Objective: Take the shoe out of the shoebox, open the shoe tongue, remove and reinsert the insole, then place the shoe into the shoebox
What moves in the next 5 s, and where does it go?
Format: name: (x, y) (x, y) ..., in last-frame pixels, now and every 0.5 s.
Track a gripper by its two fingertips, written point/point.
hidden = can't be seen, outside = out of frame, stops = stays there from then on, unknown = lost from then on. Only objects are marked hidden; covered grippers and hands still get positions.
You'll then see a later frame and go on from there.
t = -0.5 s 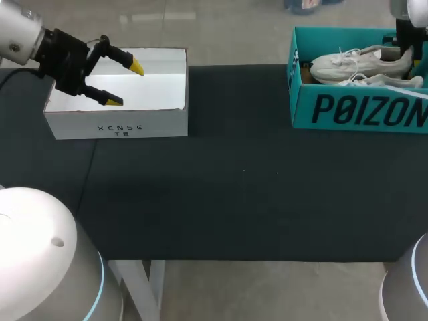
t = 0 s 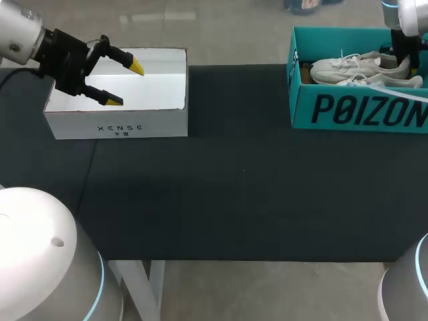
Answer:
left gripper: (122, 104)/(144, 75) (122, 104)/(144, 75) (122, 104)/(144, 75) (122, 104)/(144, 75) (122, 104)/(144, 75) (122, 104)/(144, 75) (125, 98)/(144, 65) (145, 81)/(158, 43) (154, 71)/(153, 34) (156, 65)/(147, 35) (146, 68)/(154, 51)
right gripper: (405, 74)/(413, 75) (399, 61)/(420, 62) (393, 48)/(427, 50) (392, 54)/(427, 56) (392, 65)/(427, 66) (391, 83)/(427, 80) (392, 96)/(427, 93) (393, 103)/(427, 102) (393, 107)/(427, 106) (394, 109)/(427, 108) (397, 107)/(427, 106)

